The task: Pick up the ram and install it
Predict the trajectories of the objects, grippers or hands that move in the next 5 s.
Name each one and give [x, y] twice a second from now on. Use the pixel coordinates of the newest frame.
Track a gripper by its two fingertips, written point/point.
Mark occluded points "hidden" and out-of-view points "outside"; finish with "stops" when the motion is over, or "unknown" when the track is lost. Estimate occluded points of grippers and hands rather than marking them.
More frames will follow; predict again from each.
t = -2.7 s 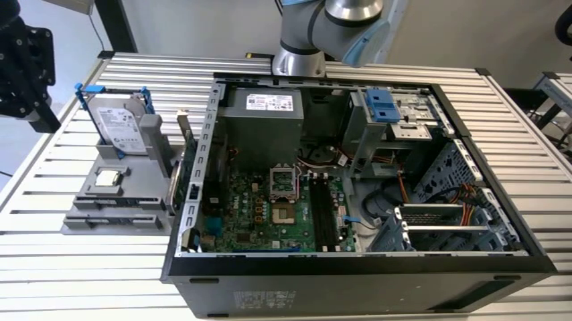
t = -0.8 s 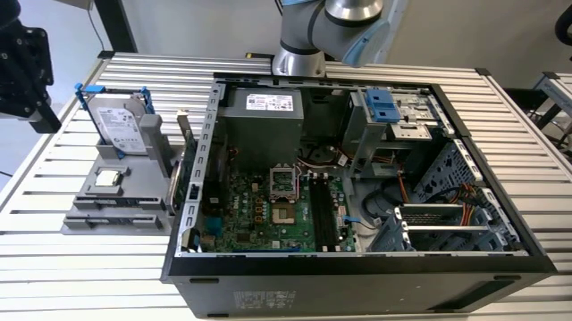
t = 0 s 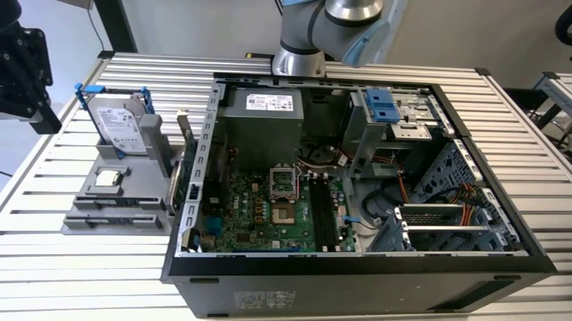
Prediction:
gripper: [51, 128]/[51, 128] [58, 96]/[30, 148] [58, 96]/[30, 148] [59, 97]/[31, 149] [61, 100]/[33, 151] [62, 101]/[33, 153] [63, 102]/[34, 154] [68, 109]/[40, 161] [68, 110]/[41, 162] stops

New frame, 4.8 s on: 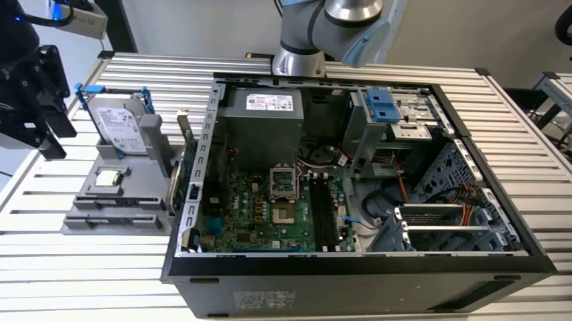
gripper: [70, 113]/[43, 165] [70, 114]/[43, 165] [71, 115]/[45, 166] [73, 118]/[47, 169] [75, 121]/[50, 172] [77, 125]/[52, 175] [79, 128]/[55, 178] [82, 132]/[59, 182] [86, 137]/[62, 187] [89, 140]/[64, 190] [91, 142]/[65, 192]

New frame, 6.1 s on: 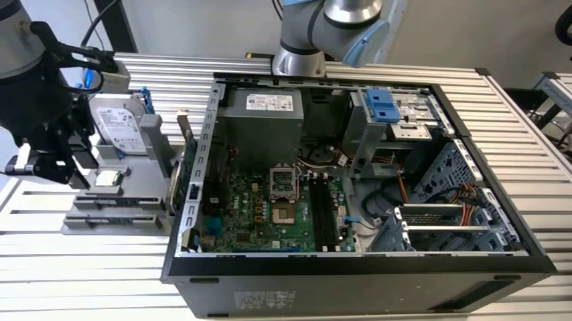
gripper: [93, 147]/[69, 196] [95, 149]/[71, 198] [96, 150]/[72, 200] [96, 150]/[72, 200] [96, 151]/[72, 200] [97, 152]/[73, 202] [97, 153]/[74, 203] [98, 155]/[75, 204] [99, 156]/[76, 205] stops

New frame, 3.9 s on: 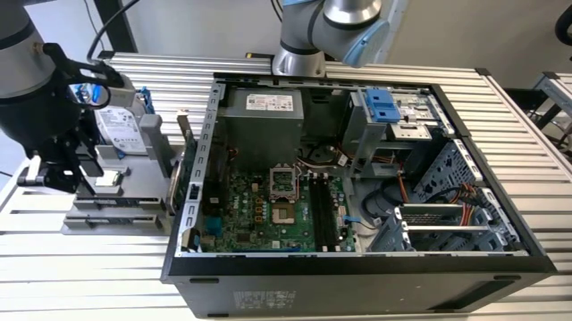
gripper: [99, 156]/[76, 205] [99, 157]/[77, 206] [100, 158]/[78, 207] [101, 160]/[80, 209] [103, 164]/[82, 212] [106, 167]/[85, 215] [108, 171]/[88, 219] [110, 175]/[90, 222] [112, 179]/[93, 226] [114, 183]/[95, 230] [115, 186]/[97, 233]

